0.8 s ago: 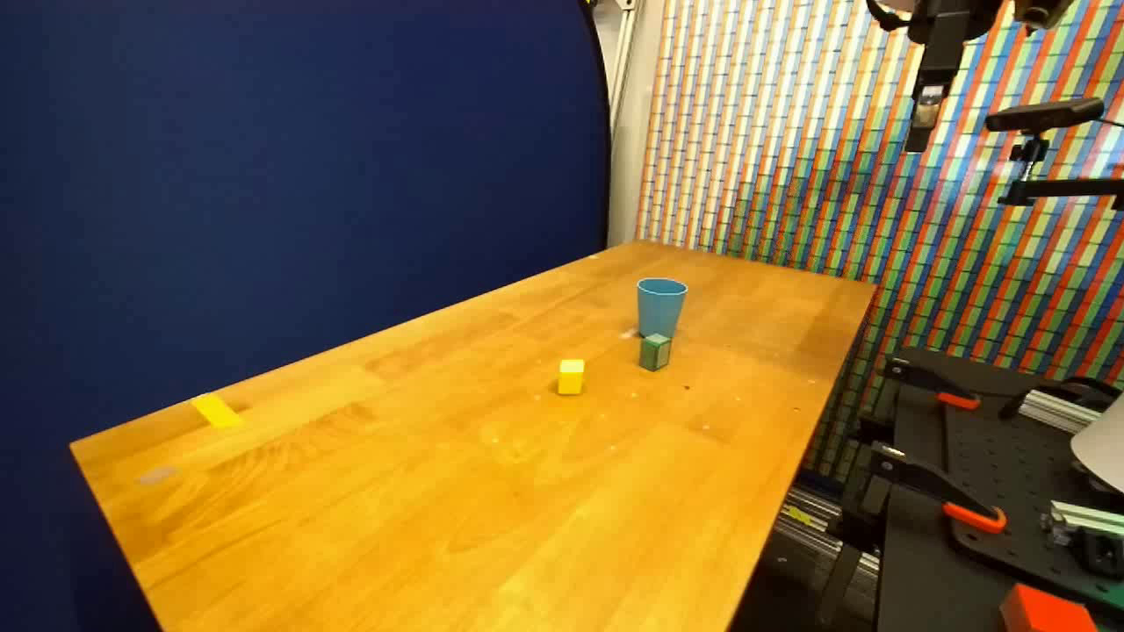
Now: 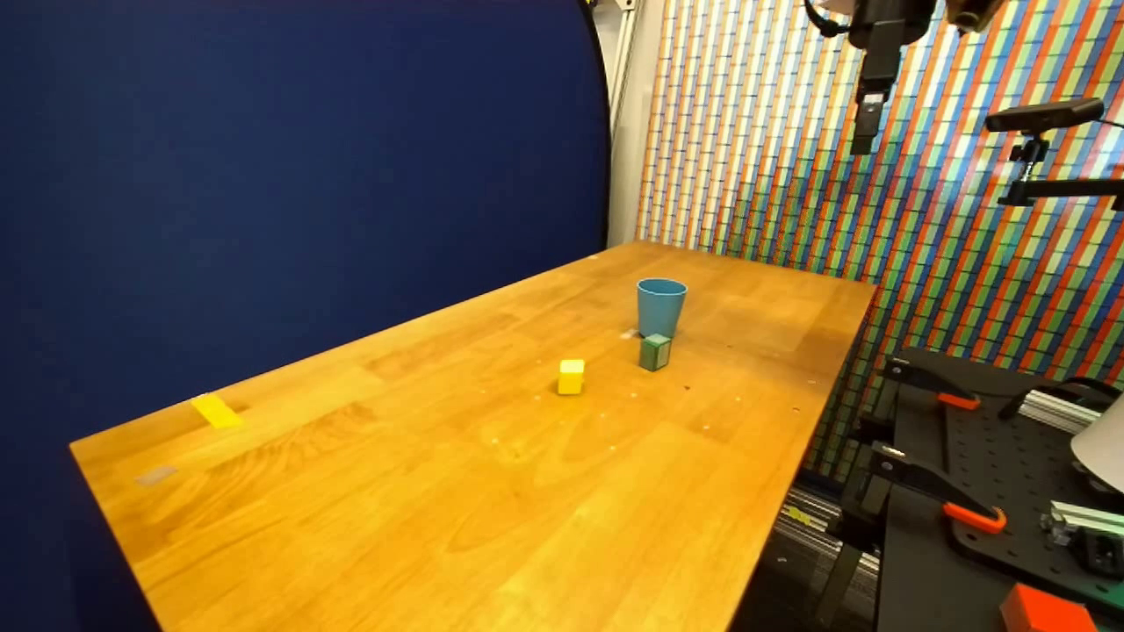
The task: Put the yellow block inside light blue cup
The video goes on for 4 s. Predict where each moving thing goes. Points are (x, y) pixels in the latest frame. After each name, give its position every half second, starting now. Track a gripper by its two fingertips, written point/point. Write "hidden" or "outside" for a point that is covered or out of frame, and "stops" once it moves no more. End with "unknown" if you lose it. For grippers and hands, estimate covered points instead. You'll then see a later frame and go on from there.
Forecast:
yellow block: (571, 376) (571, 376) (571, 376) (571, 376) (571, 376) (571, 376) (581, 374) (611, 304) (637, 254)
black gripper: (861, 153)/(864, 149) (748, 213)/(761, 205) (635, 274)/(659, 261) (548, 330)/(580, 313) (534, 370)/(570, 350) (544, 391)/(579, 370) (567, 393)/(594, 377) (597, 316)/(625, 309) (622, 263)/(652, 261)

